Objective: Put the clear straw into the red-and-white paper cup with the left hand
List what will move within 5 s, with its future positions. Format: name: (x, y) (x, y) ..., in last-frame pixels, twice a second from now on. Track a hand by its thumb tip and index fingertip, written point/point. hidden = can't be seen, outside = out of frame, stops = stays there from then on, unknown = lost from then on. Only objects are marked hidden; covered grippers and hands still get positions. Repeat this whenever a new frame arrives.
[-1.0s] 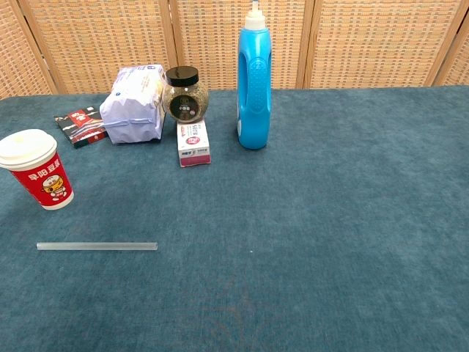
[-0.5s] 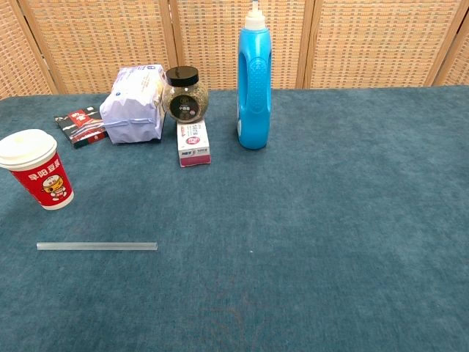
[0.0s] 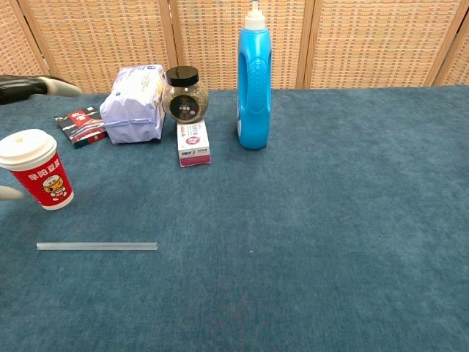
clear plastic straw: (97, 246) (97, 246) (97, 246) (97, 246) (97, 246) (98, 243) (100, 235) (103, 205) (84, 115) (3, 73) (0, 87)
left five-fingered robot hand: (23, 195)/(81, 92) (94, 227)/(130, 181) (124, 243)/(145, 216) (136, 249)/(151, 230) (137, 252)/(150, 235) (139, 254)/(149, 240) (141, 251)/(145, 241) (142, 211)/(145, 202) (101, 91)/(104, 79) (0, 31)/(0, 22) outside

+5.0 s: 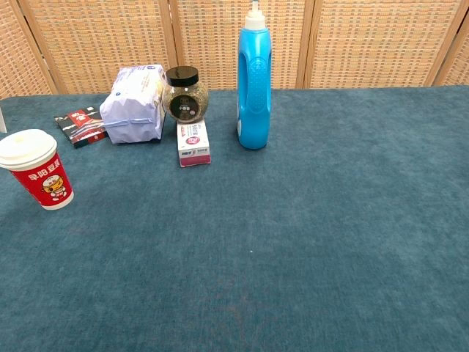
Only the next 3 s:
clear plastic straw: (0, 87) (0, 92) (1, 96) (5, 102) (10, 116) (21, 132) (20, 135)
left five-fingered robot hand: outside (0, 53)/(0, 44) (0, 59)/(0, 51) (0, 64)/(0, 56) (1, 76)/(2, 69) (12, 95)/(14, 88) outside

